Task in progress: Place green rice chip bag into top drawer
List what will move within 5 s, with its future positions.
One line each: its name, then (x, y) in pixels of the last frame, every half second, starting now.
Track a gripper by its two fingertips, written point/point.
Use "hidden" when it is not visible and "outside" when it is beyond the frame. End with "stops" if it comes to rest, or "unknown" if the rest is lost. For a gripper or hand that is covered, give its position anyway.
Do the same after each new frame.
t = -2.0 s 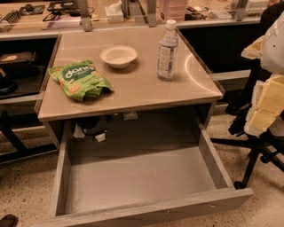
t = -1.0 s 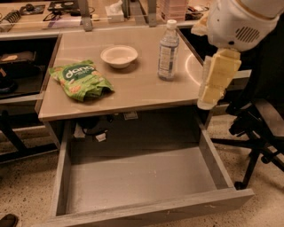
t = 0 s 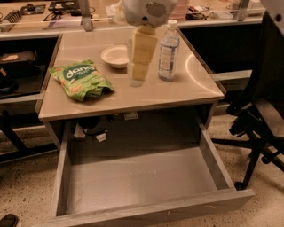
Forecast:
robot gripper: (136, 84)/(115, 19) (131, 83)/(110, 20) (120, 80)/(101, 22) (110, 79)/(93, 27) (99, 78)/(85, 31) (95, 85)/(83, 41) (90, 92)/(80, 51) (89, 96)/(77, 60) (90, 100)/(78, 66) (88, 99)/(80, 76) (87, 98)/(81, 81)

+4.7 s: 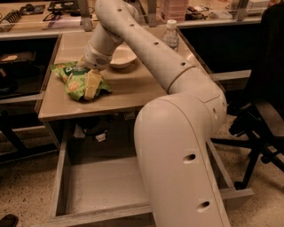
green rice chip bag: (81, 80) (81, 80) (81, 80) (80, 80) (79, 79) (82, 81) (83, 85) (85, 93) (88, 103) (96, 118) (108, 135)
robot gripper: (87, 98)/(81, 81) (87, 98)/(81, 81) (86, 98)/(80, 81) (84, 97)/(79, 81) (82, 97)/(77, 81) (83, 101)/(80, 83) (84, 105)/(81, 88) (85, 114)/(83, 96) (87, 124)/(86, 106) (93, 140)/(93, 121) (103, 158)/(103, 139)

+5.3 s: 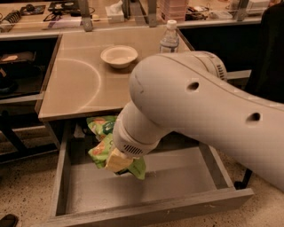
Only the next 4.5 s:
green rice chip bag: (116, 146) (122, 145) (128, 145) (123, 149) (118, 152) (117, 156) (116, 158) stops
robot gripper: (111, 170)/(111, 150) (117, 168)/(117, 150) (124, 166)/(123, 149) (120, 168)/(119, 152) (116, 170)/(115, 155) (114, 173)/(114, 158) (114, 175)/(113, 160) (114, 175)/(114, 160) stops

